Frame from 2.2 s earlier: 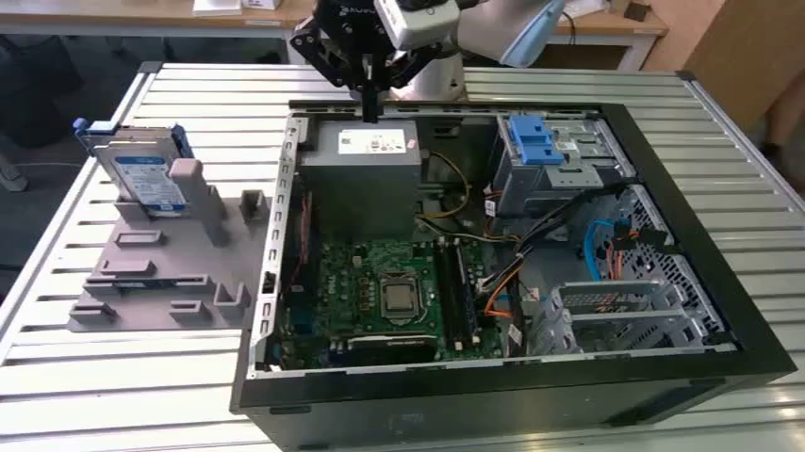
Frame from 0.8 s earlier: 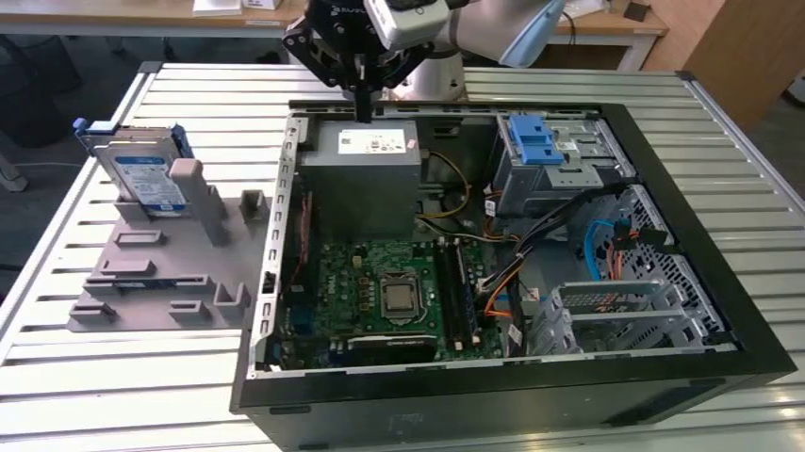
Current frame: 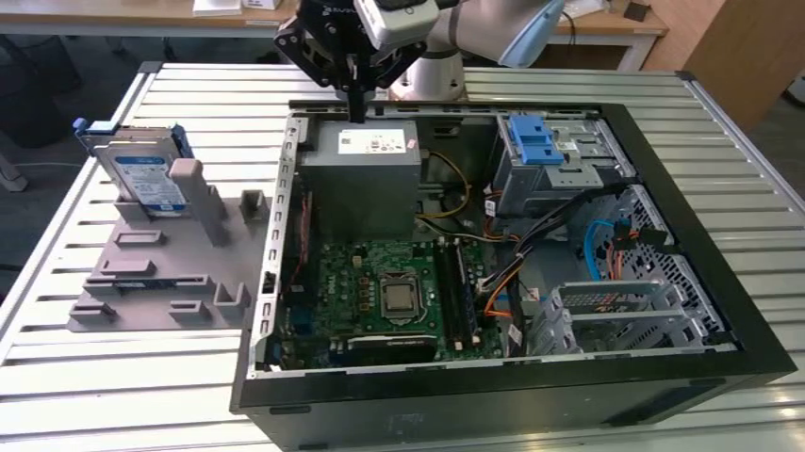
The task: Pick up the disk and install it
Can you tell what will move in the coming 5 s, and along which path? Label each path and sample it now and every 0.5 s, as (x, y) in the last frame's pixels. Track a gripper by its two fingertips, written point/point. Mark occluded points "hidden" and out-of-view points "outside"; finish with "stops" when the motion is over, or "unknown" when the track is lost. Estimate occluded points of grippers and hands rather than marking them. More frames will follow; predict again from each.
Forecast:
gripper: (357, 119)/(356, 119) (354, 119)/(353, 119) (350, 119)/(349, 119) (346, 119)/(346, 119) (344, 119)/(343, 119) (341, 119)/(340, 119) (338, 119)/(337, 119) (334, 119)/(334, 119) (331, 120)/(330, 120) (328, 120)/(327, 120) (324, 121)/(324, 121)

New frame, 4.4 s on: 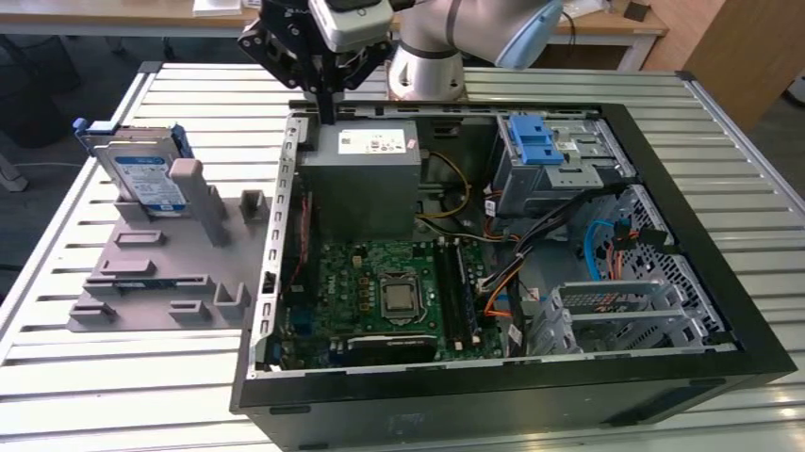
gripper: (328, 120)/(328, 120) (325, 121)/(324, 120) (322, 121)/(321, 121) (318, 121)/(317, 121) (314, 122)/(314, 122) (312, 122)/(312, 122) (310, 123)/(309, 123) (305, 124)/(305, 124) (301, 124)/(300, 124) (298, 125)/(297, 125) (294, 125)/(294, 125)

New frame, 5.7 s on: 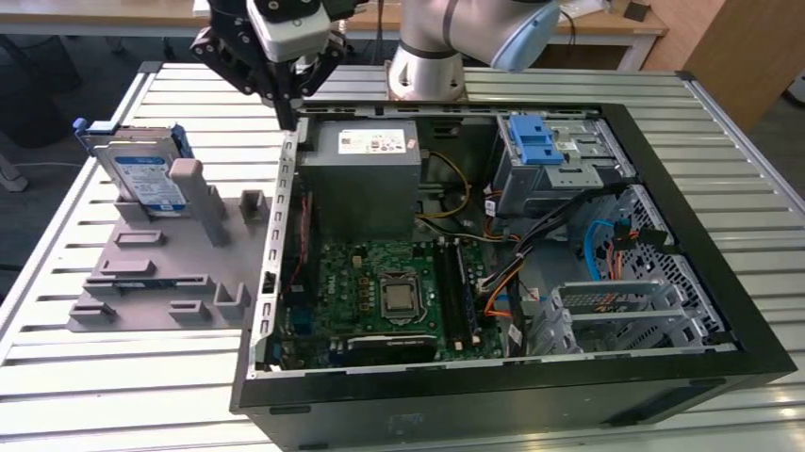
gripper: (290, 126)/(290, 126) (287, 127)/(286, 126) (284, 127)/(283, 127) (281, 128)/(280, 128) (277, 129)/(277, 129) (273, 129)/(272, 129) (269, 130)/(269, 130) (266, 130)/(265, 130) (263, 131)/(262, 131) stops

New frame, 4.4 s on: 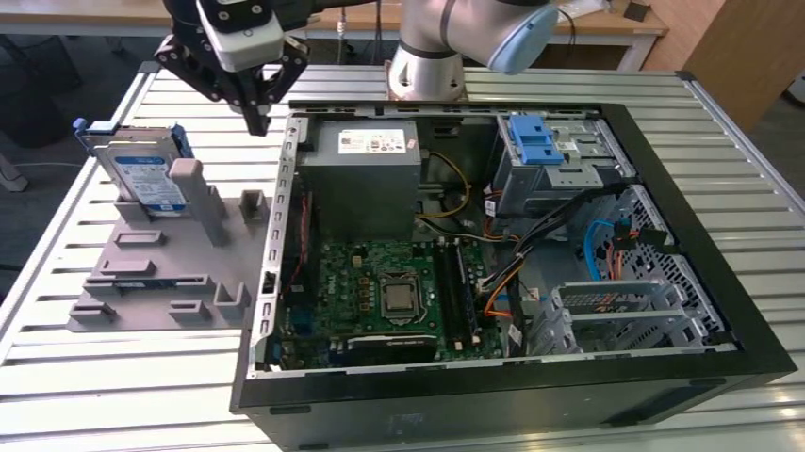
gripper: (260, 132)/(260, 132) (257, 132)/(257, 132) (254, 133)/(254, 133) (251, 134)/(251, 134) (249, 134)/(248, 134) (246, 135)/(246, 135) (243, 135)/(243, 135) (240, 136)/(240, 136) (237, 136)/(237, 136) stops

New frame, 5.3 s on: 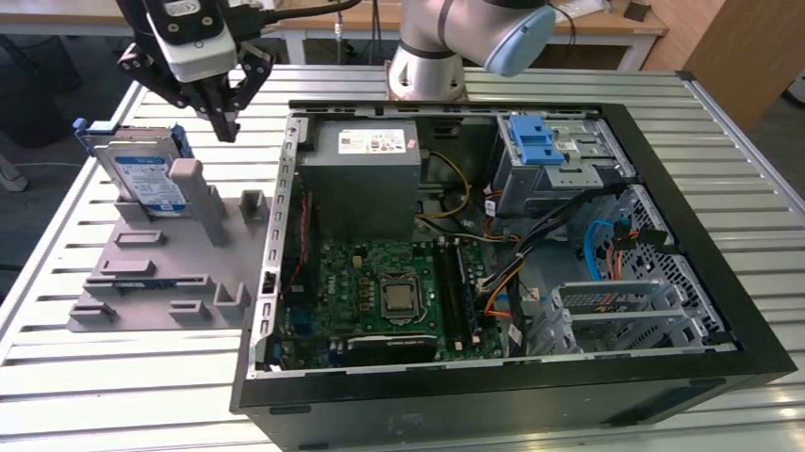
gripper: (229, 138)/(229, 138) (226, 138)/(226, 138) (224, 139)/(223, 139) (220, 139)/(220, 139) (217, 140)/(216, 140) (213, 141)/(212, 141) (209, 141)/(209, 141) (206, 142)/(205, 142) (203, 143)/(202, 143) (198, 143)/(198, 143) (187, 142)/(186, 142)

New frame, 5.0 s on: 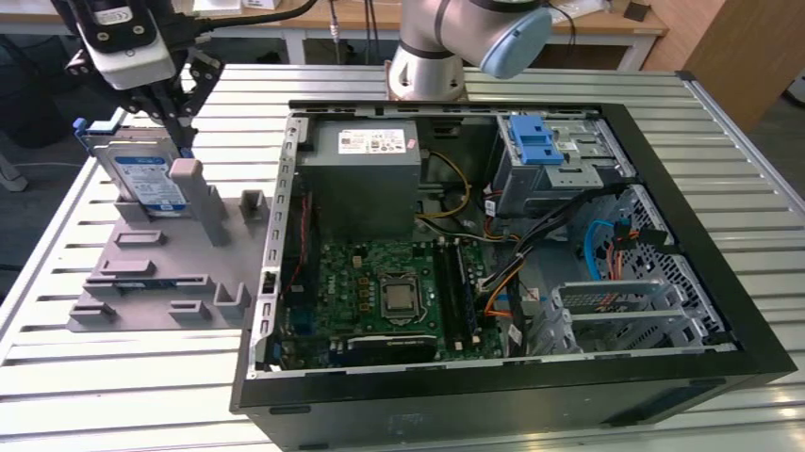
gripper: (187, 142)/(186, 142) (171, 140)/(170, 140) (156, 139)/(155, 139) (144, 139)/(143, 139) (139, 139)/(139, 139) (134, 139)/(133, 139) (129, 140)/(128, 140) (120, 140)/(120, 140) (107, 139)/(106, 139) (102, 131)/(102, 131) (101, 124)/(101, 124)

